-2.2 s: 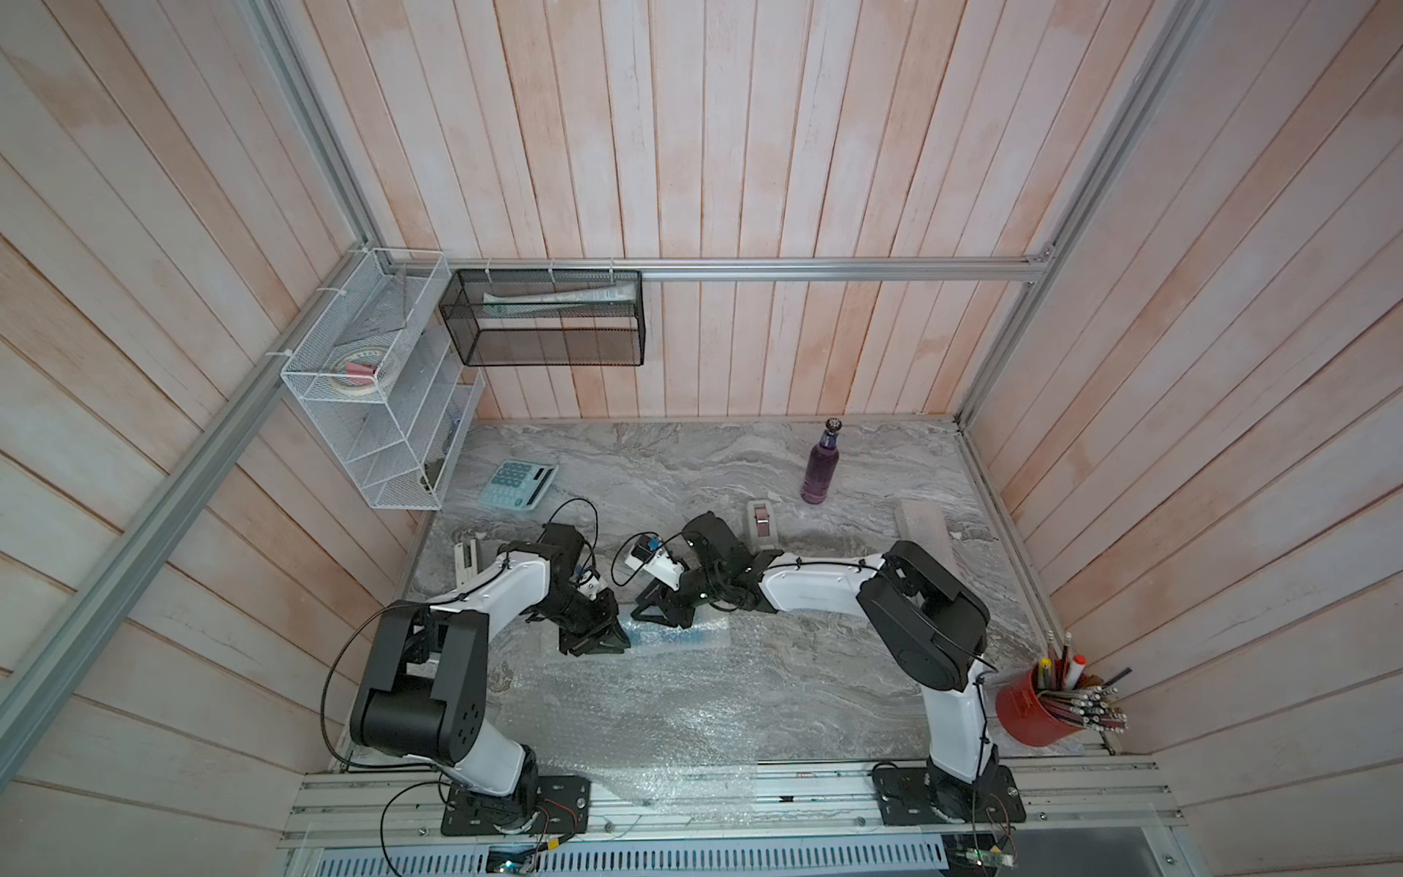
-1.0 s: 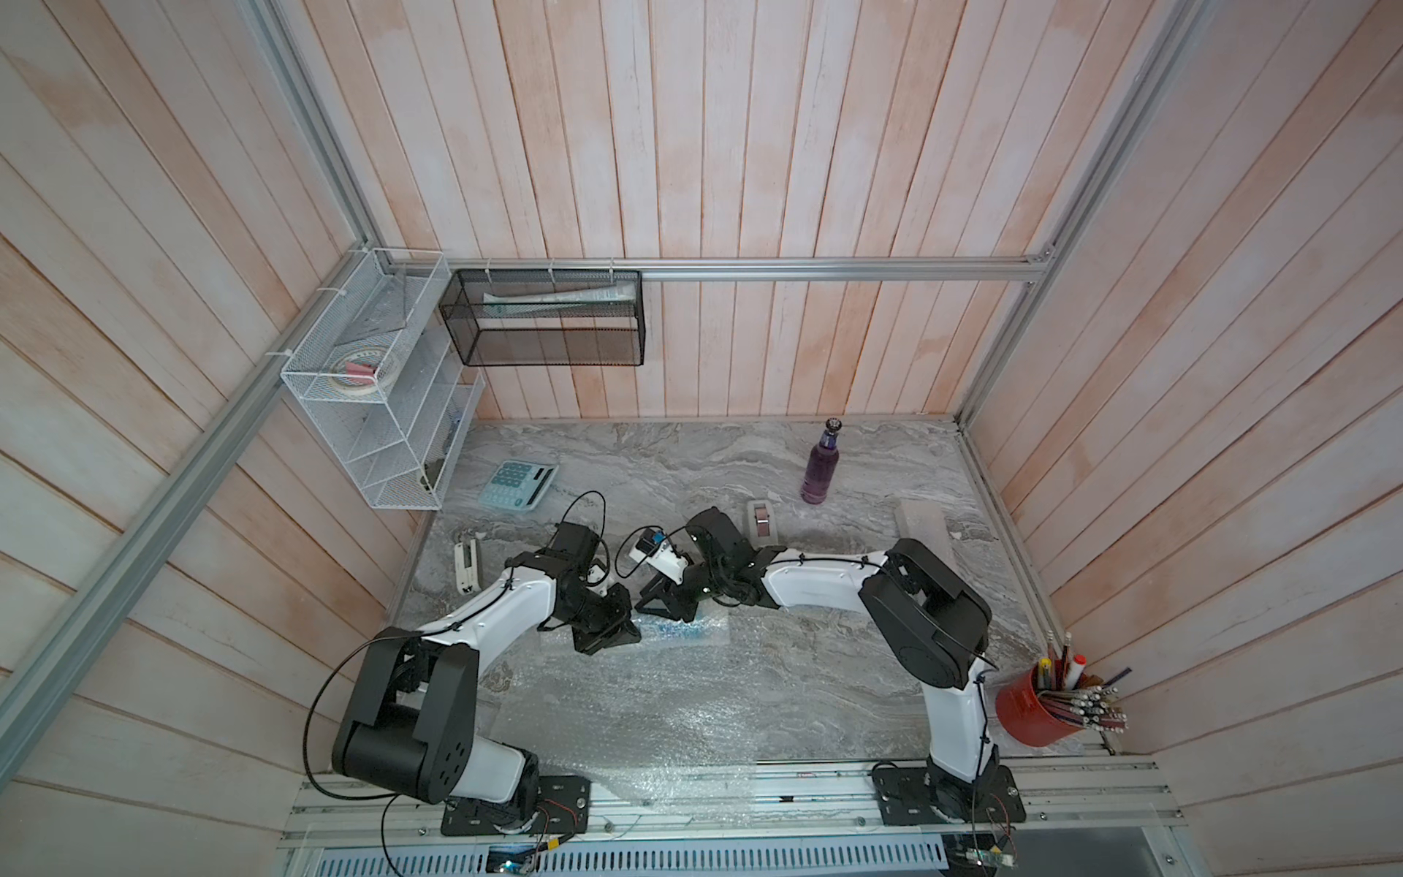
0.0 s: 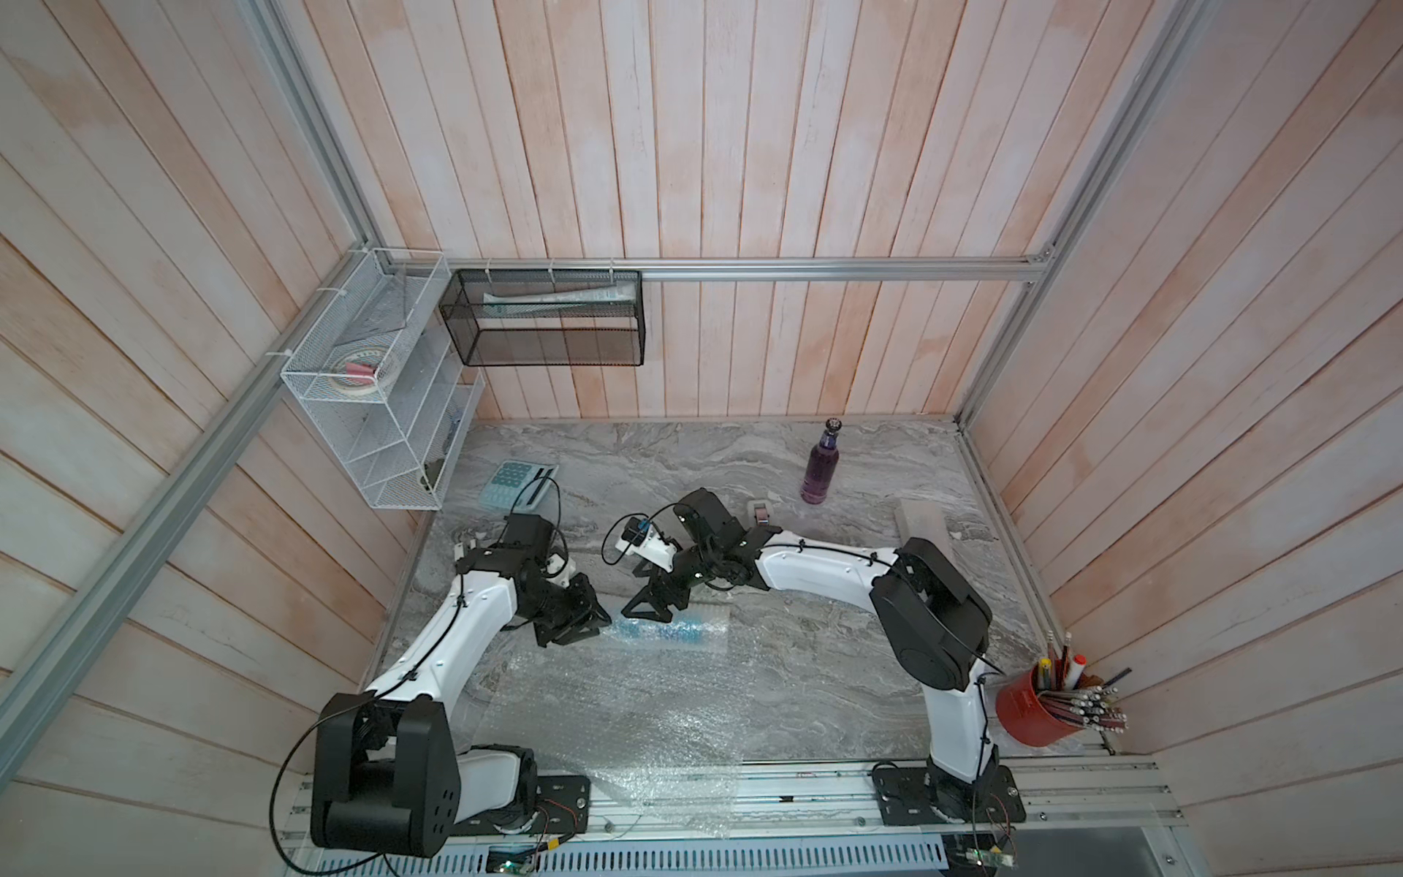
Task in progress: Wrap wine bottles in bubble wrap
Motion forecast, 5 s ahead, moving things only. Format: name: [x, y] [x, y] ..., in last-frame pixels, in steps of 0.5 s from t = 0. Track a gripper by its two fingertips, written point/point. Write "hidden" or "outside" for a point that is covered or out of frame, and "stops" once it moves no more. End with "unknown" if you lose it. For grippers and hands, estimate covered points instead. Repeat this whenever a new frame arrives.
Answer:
blue bottle in bubble wrap: [647, 629] [647, 628] [648, 622] [674, 606] [803, 597] [889, 595] [904, 594] stops
clear bubble wrap sheet: [618, 728] [618, 728] [618, 728] [618, 728] [618, 728] [618, 728] [618, 728] [621, 716] [637, 655] [651, 614] [657, 642]
robot's left gripper: [598, 630]/[610, 622] [573, 606]/[591, 592] [572, 597]/[592, 582] [572, 571]/[592, 557] [588, 559]/[606, 544] [588, 611]/[612, 592] [550, 655]/[578, 634] [556, 645]/[576, 633] [583, 601]/[583, 601] [652, 519]/[652, 519] [683, 539]/[691, 545]
robot's right gripper: [623, 613]/[634, 576] [626, 640]/[634, 604] [626, 637]/[630, 614] [642, 607]/[649, 583] [777, 600]/[796, 583] [880, 577]/[909, 574] [881, 566]/[920, 563] [862, 534]/[903, 525] [853, 531]/[893, 520] [844, 527]/[883, 514] [841, 514]/[880, 500]

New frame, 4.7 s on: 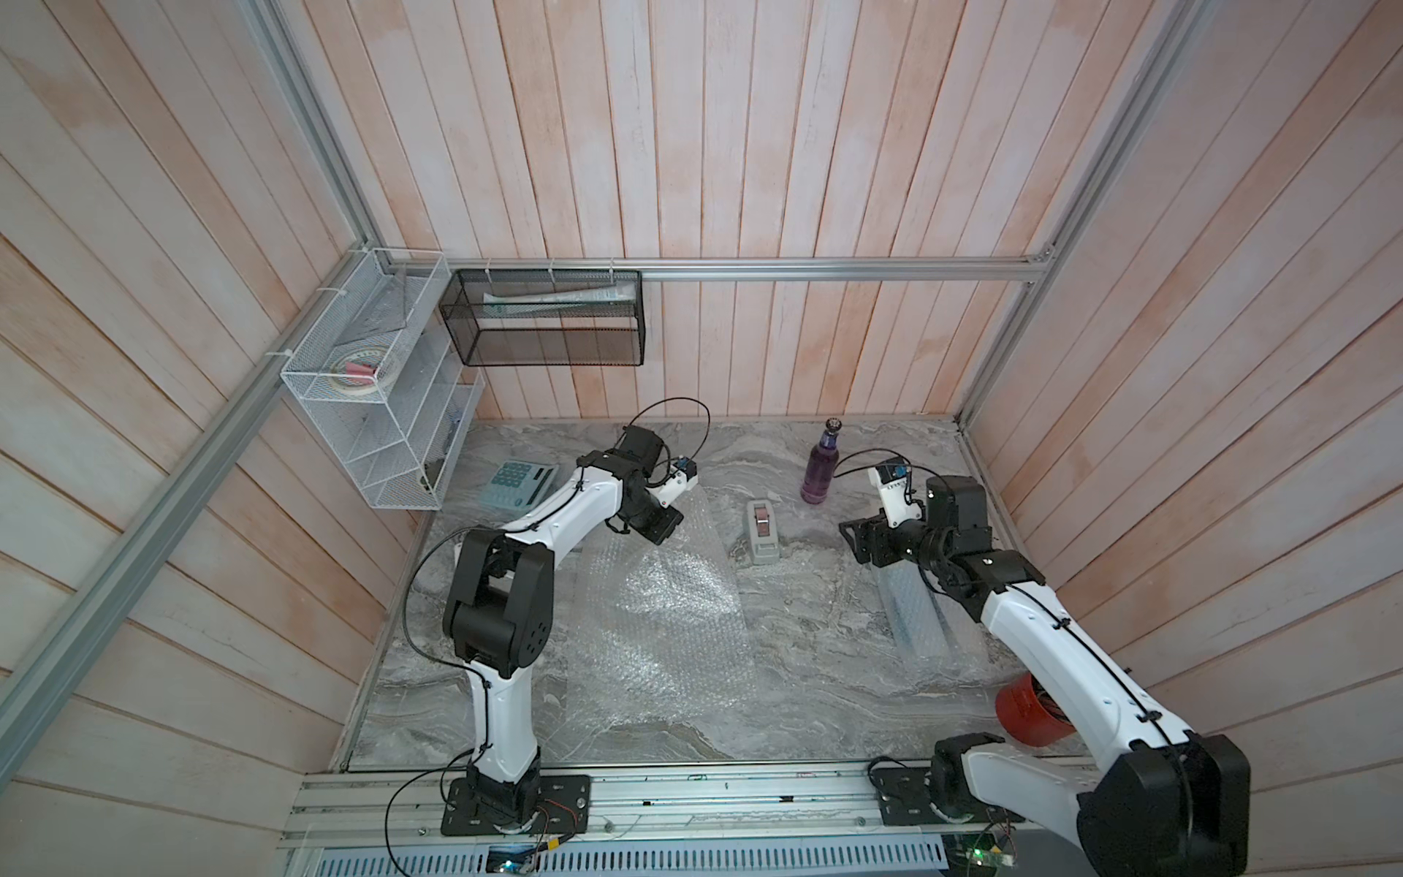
purple bottle: [822, 465] [822, 465] [822, 465] [826, 464] [817, 492] [767, 582] [731, 633] [687, 643] [658, 656] stops
robot's left gripper: [669, 531]/[670, 532] [680, 532]/[703, 546] [649, 494]/[686, 503] [632, 525]/[668, 524] [609, 521]/[643, 517] [595, 532]/[628, 523] [594, 535]/[627, 526] [564, 545]/[602, 530] [558, 551]/[596, 535] stops
robot's right gripper: [842, 526]/[880, 513] [842, 489]/[881, 476] [826, 446]/[860, 432] [820, 433]/[833, 426] [835, 440]/[847, 431] [746, 576]/[753, 562] [711, 613]/[718, 597] [630, 632]/[634, 614] [600, 658]/[603, 641] [603, 654]/[610, 622] [652, 748]/[646, 704]

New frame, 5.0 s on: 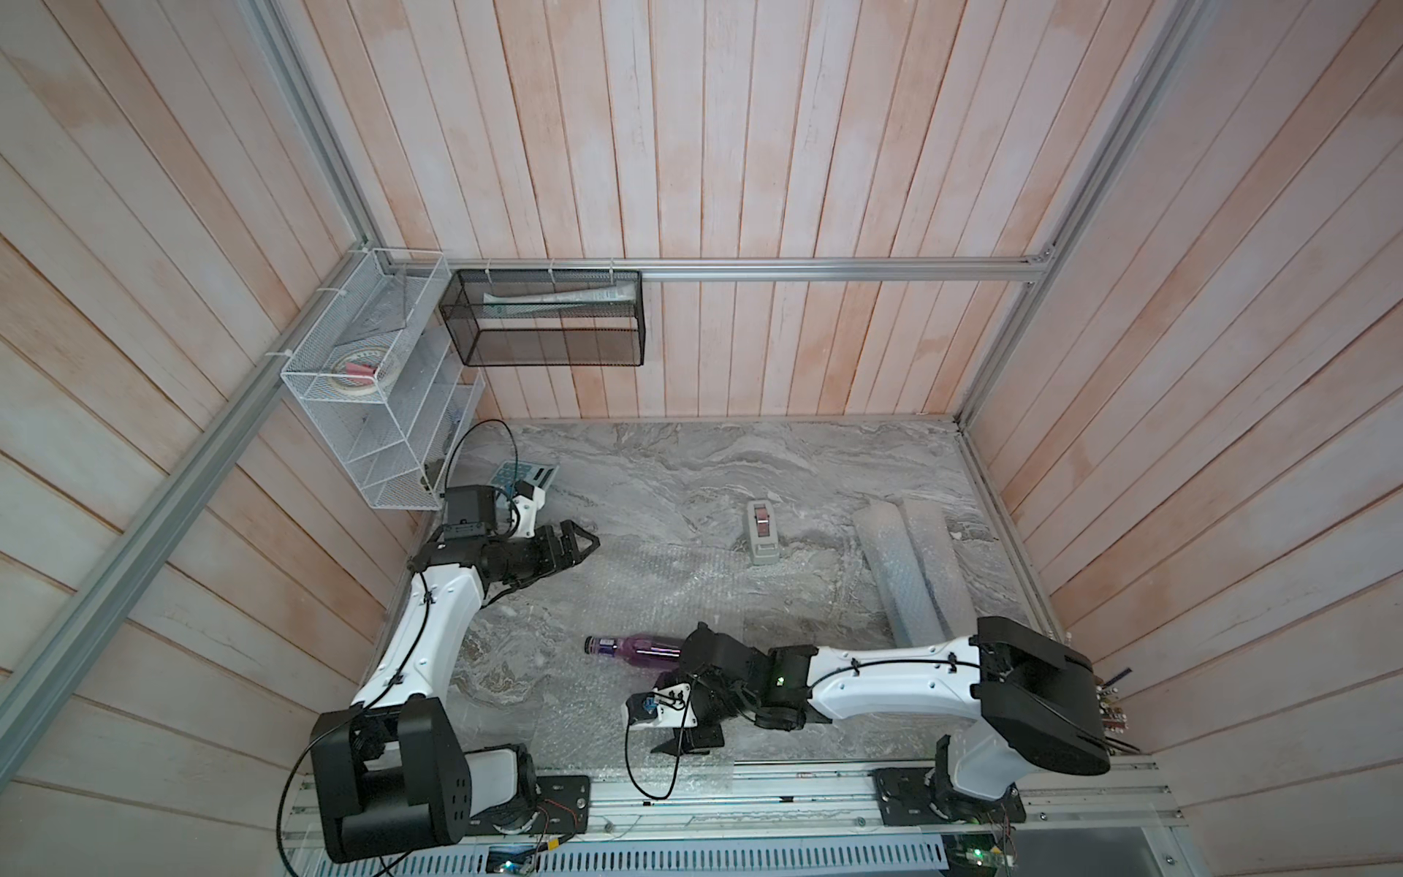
clear bubble wrap sheet: [651, 651] [651, 651] [651, 651] [651, 625] [651, 617] [651, 609] [651, 608] [650, 610] [649, 613] [647, 622] [647, 625]
purple bottle: [651, 649] [651, 649] [649, 664] [649, 664] [649, 663] [649, 662] [649, 663] [649, 664] [648, 667] [646, 681] [645, 682]
robot's left gripper: [559, 560]/[597, 543] [567, 577]/[602, 556] [570, 577]/[605, 556] [580, 559]/[618, 542] [584, 554]/[625, 535] [571, 631]/[601, 610] [598, 634]/[618, 619] [593, 642]/[614, 629] [588, 645]/[609, 633] [592, 625]/[613, 612] [600, 629]/[621, 616]
robot's right gripper: [652, 748]/[645, 703] [657, 764]/[648, 723] [647, 749]/[645, 741] [648, 672]/[648, 668] [657, 644]/[657, 640] [660, 640]/[661, 636] [667, 628]/[669, 615] [702, 572]/[715, 546] [665, 658]/[673, 627] [662, 693]/[664, 661] [661, 699]/[663, 665]

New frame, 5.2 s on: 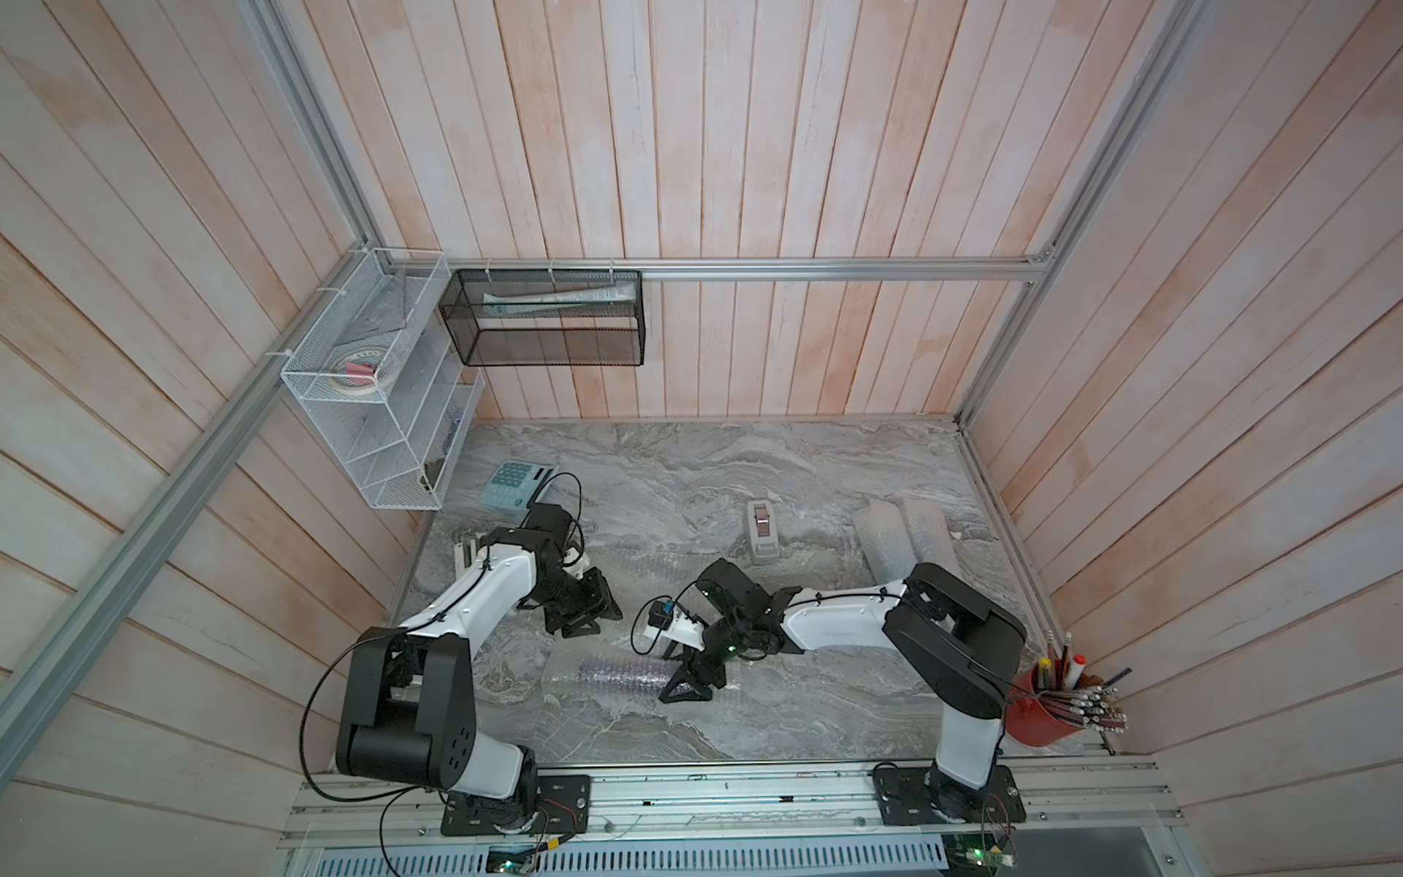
robot's left gripper: [600, 629]/[621, 617] [599, 587]/[622, 580] [599, 576]/[619, 584] [611, 638]/[628, 670] [630, 651]/[639, 704] [639, 640]/[647, 694] [627, 634]/[637, 691] [641, 644]/[645, 698] [649, 649]/[650, 702] [646, 660]/[646, 690] [646, 658]/[647, 687]
robot's right gripper: [662, 699]/[663, 665] [668, 698]/[668, 674] [672, 692]/[672, 672] [674, 687]/[674, 669] [675, 685]/[676, 667] [676, 684]/[676, 668] [676, 684]/[675, 667] [676, 683]/[675, 668] [676, 683]/[675, 668] [677, 677]/[676, 657] [704, 642]/[707, 604]

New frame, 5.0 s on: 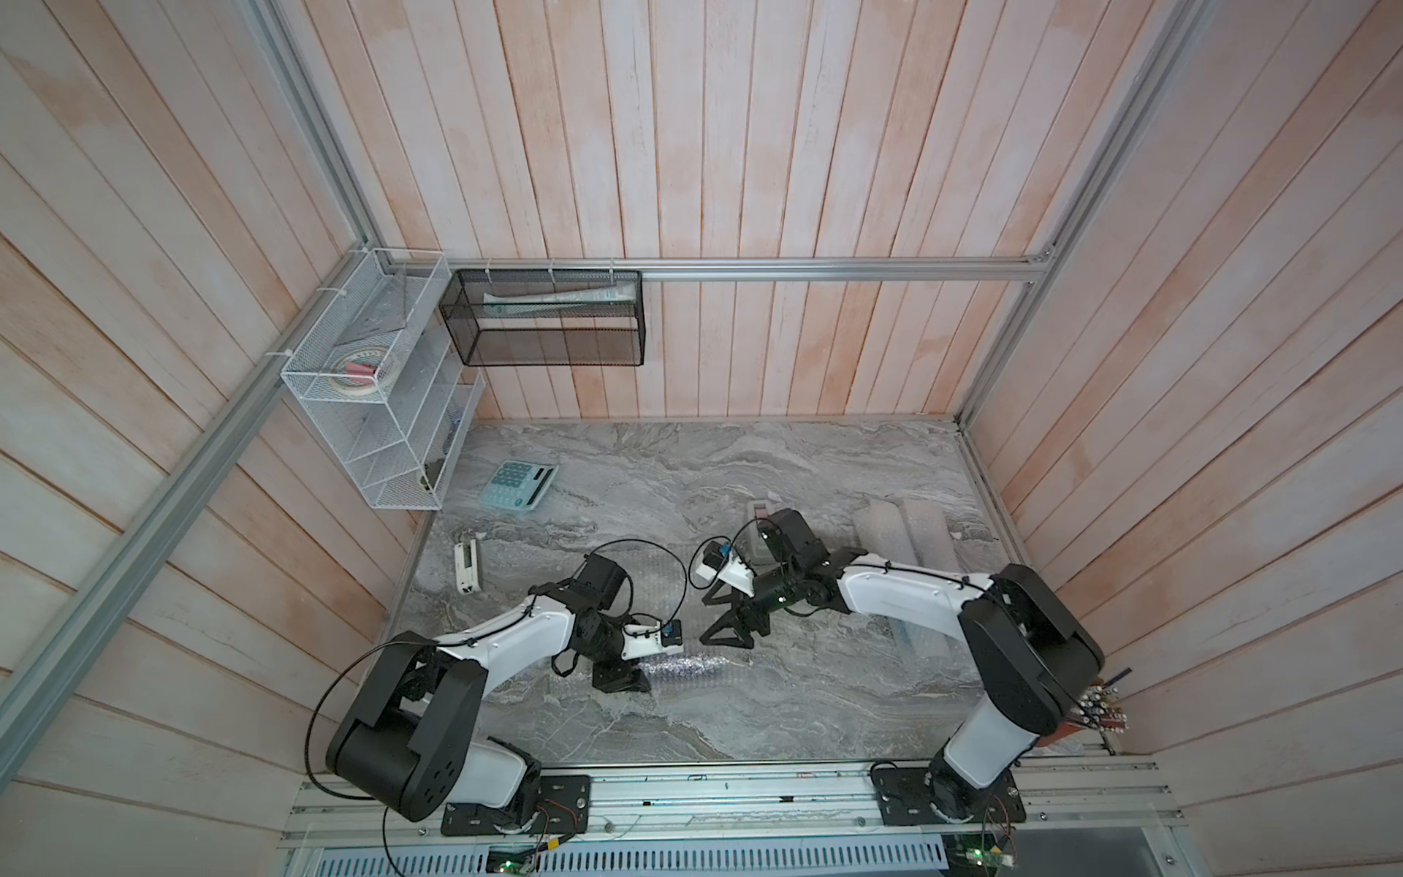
robot's left gripper: [646, 658]/[646, 688] [647, 656]/[649, 684] [648, 656]/[650, 685] [646, 641]/[650, 693] [627, 610]/[638, 669] [629, 648]/[630, 709] [647, 630]/[644, 692] [650, 633]/[647, 684] stops
robot's right gripper: [701, 640]/[704, 604] [696, 684]/[696, 627] [689, 678]/[686, 636] [687, 674]/[686, 641] [691, 678]/[691, 648] [680, 669]/[681, 647] [679, 665]/[681, 647] [679, 666]/[682, 649] [680, 666]/[685, 646] [700, 641]/[706, 600] [692, 672]/[692, 623]

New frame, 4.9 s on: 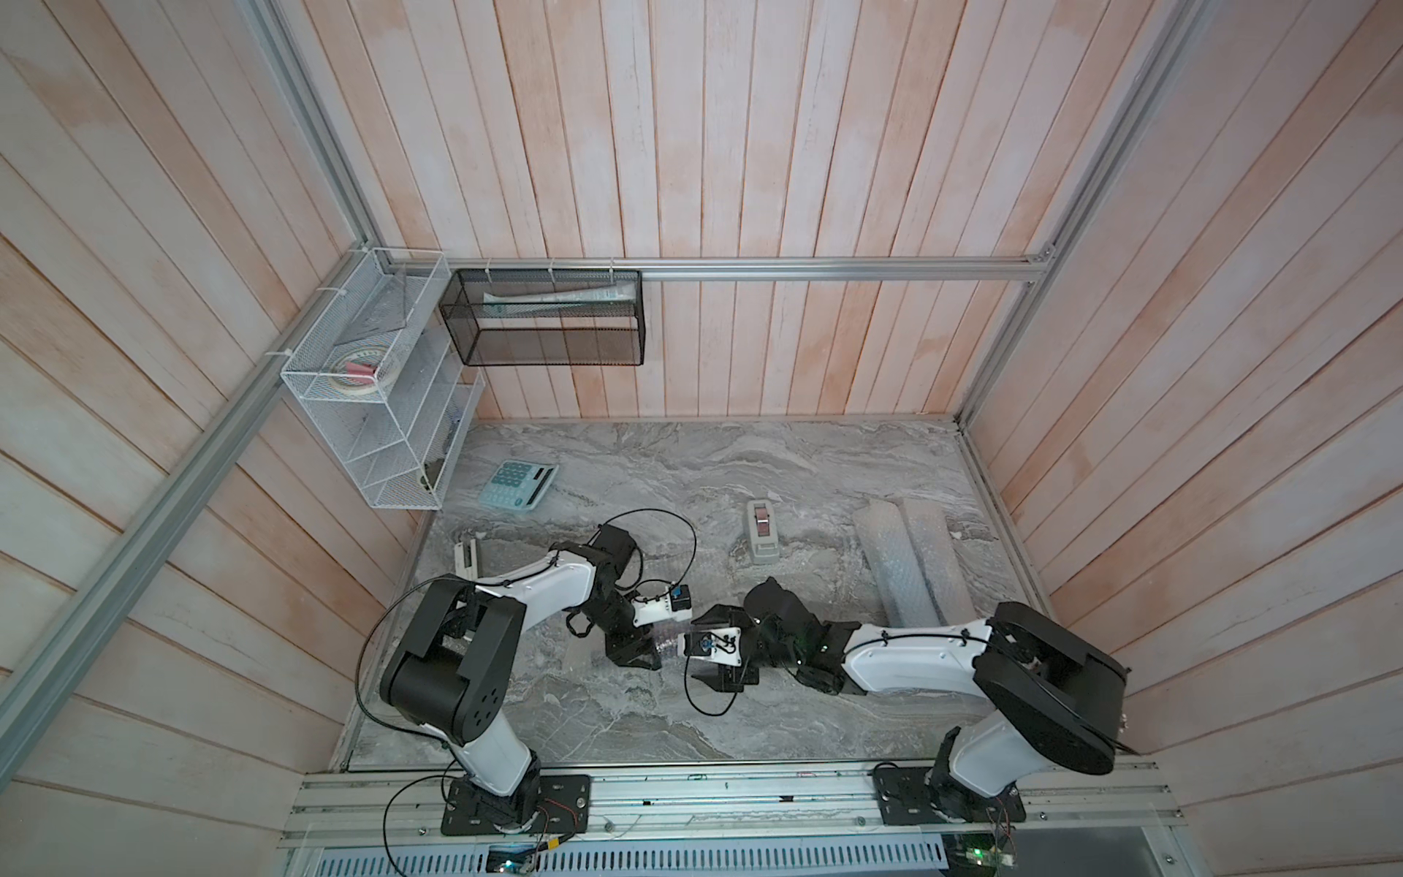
robot's left gripper: [654, 643]/[658, 668] [654, 641]/[658, 670] [644, 622]/[653, 674] [603, 602]/[631, 649] [617, 634]/[630, 693] [651, 622]/[646, 678] [653, 623]/[648, 656] [651, 625]/[649, 656] [659, 629]/[658, 657] [662, 629]/[662, 660] [665, 599]/[666, 650]
robot's right gripper: [694, 674]/[694, 624] [686, 662]/[683, 620] [685, 662]/[682, 629] [676, 673]/[677, 646] [673, 659]/[677, 644] [674, 657]/[678, 645] [675, 659]/[679, 644] [709, 649]/[717, 614] [697, 669]/[702, 617] [692, 663]/[692, 616] [693, 656]/[693, 624]

